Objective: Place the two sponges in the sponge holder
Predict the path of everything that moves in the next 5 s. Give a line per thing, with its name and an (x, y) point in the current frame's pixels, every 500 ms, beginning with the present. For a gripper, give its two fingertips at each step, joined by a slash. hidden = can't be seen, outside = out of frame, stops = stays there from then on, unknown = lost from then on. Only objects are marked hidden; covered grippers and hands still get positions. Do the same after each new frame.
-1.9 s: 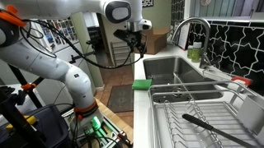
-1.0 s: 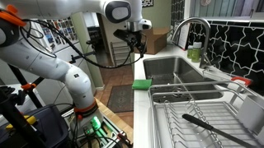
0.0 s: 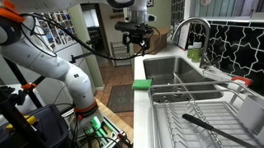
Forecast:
gripper: (143, 56)/(129, 53) (147, 58)/(132, 55) (148, 63)/(134, 59) (149, 72)/(136, 67) (153, 79)/(141, 73) (155, 82)/(144, 75) (153, 84)/(143, 77) (152, 86)/(144, 78) (150, 87)/(143, 78) (150, 88)/(143, 79) (148, 87)/(143, 81)

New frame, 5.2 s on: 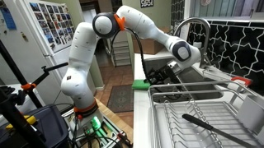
green sponge: (141, 84) (141, 83) (141, 82) (140, 80) (138, 72) (139, 64) (143, 58) (148, 52) (158, 49) (179, 51) (187, 51)
white sponge: (142, 89) (142, 88) (142, 87) (142, 85) (140, 77) (143, 68) (148, 63) (154, 57) (166, 54) (188, 55) (196, 55)
gripper: (148, 87)/(144, 82) (147, 86)/(145, 83) (146, 85)/(145, 83) (146, 80)/(145, 79) (144, 73)/(144, 72) (145, 64)/(145, 62) (147, 56)/(146, 55) (148, 54)/(148, 53) (163, 47)/(162, 46) (188, 51)/(187, 50) (190, 50)/(190, 49)

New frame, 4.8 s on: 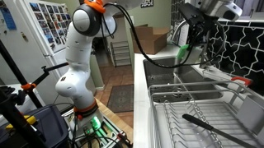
green sponge: (183, 51) (194, 51) (203, 56) (207, 61) (210, 65) (210, 66) (210, 67) stops
white sponge: (192, 55) (203, 55) (211, 62) (215, 68) (218, 71) (218, 73) stops
gripper: (189, 51)/(188, 50) (199, 51)/(199, 50) (208, 56)/(208, 56) (212, 62)/(212, 62) (216, 67)/(216, 66) (216, 66)/(216, 65) (215, 70)/(215, 69) (216, 70)/(216, 69) (216, 71)/(216, 70) (217, 72)/(218, 68) (217, 73)/(218, 69)

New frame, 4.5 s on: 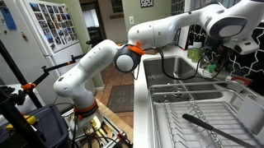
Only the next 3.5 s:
gripper: (217, 72)/(218, 68) (217, 73)/(218, 69) (217, 73)/(219, 65) (217, 72)/(220, 62) (223, 60)/(225, 49) (222, 45)/(222, 32) (195, 32)/(196, 20) (188, 32)/(188, 21)

